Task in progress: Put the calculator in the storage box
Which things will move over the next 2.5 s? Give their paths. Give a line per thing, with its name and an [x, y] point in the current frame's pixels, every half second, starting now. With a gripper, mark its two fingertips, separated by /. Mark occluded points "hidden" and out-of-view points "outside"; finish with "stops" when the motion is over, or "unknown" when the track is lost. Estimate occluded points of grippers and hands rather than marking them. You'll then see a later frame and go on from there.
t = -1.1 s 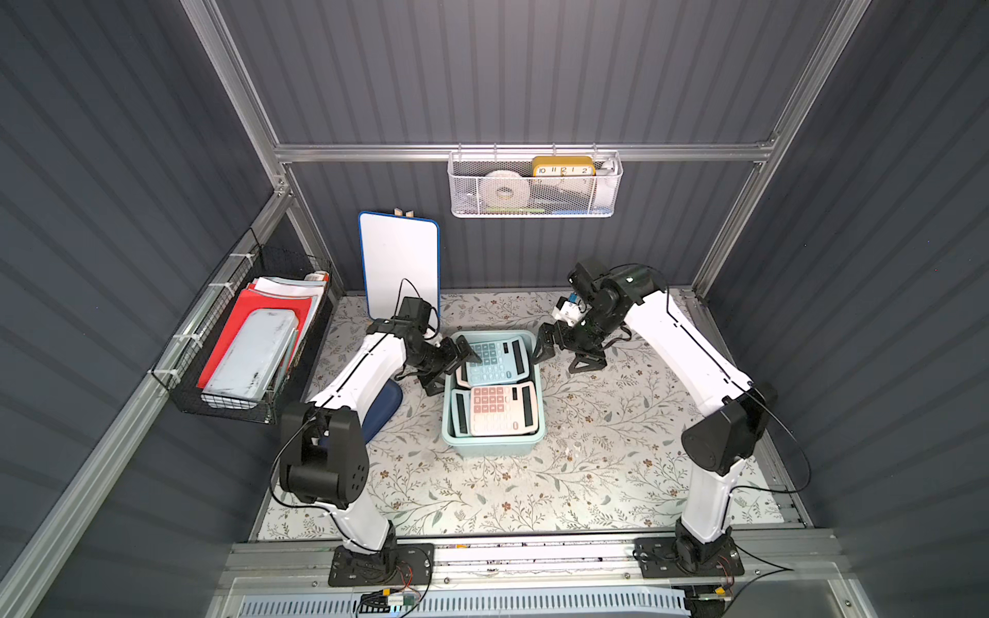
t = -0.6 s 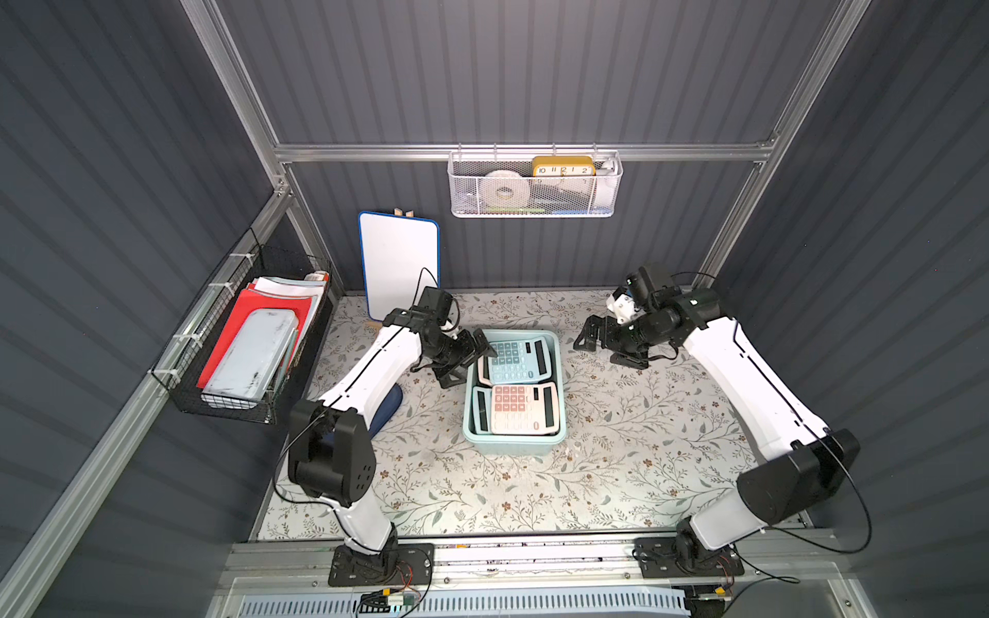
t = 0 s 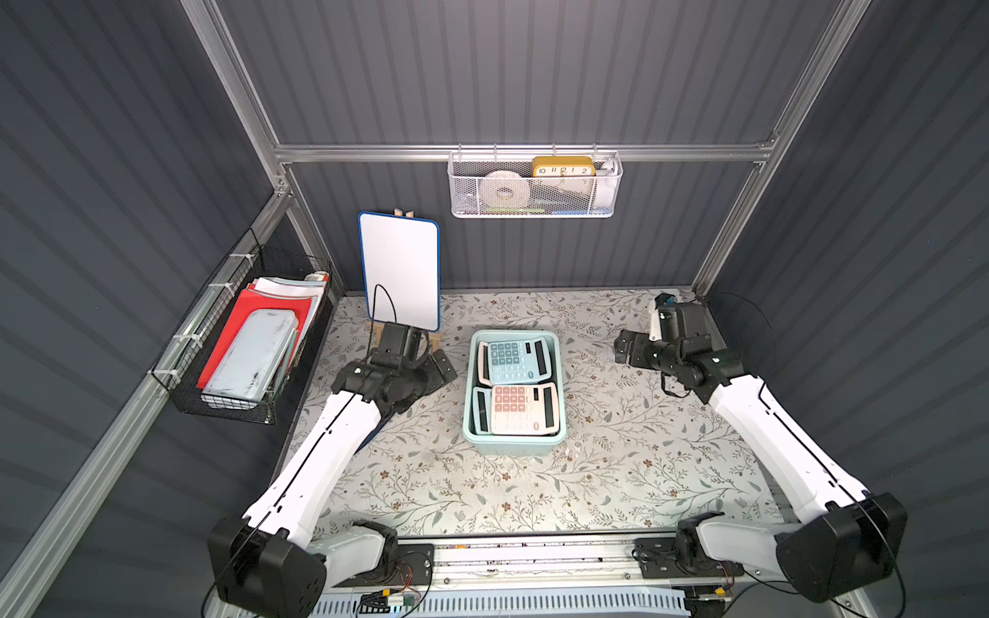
robot's left gripper: [415, 387]/[450, 365] [379, 402]/[418, 386] [346, 413]/[385, 394] [349, 405]/[385, 391] [360, 376]/[396, 367] [361, 374]/[397, 366]
robot's right gripper: [617, 343]/[656, 347] [657, 361]/[698, 369] [665, 381]/[704, 393] [657, 375]/[693, 385] [641, 368]/[675, 373] [634, 367]/[669, 369]

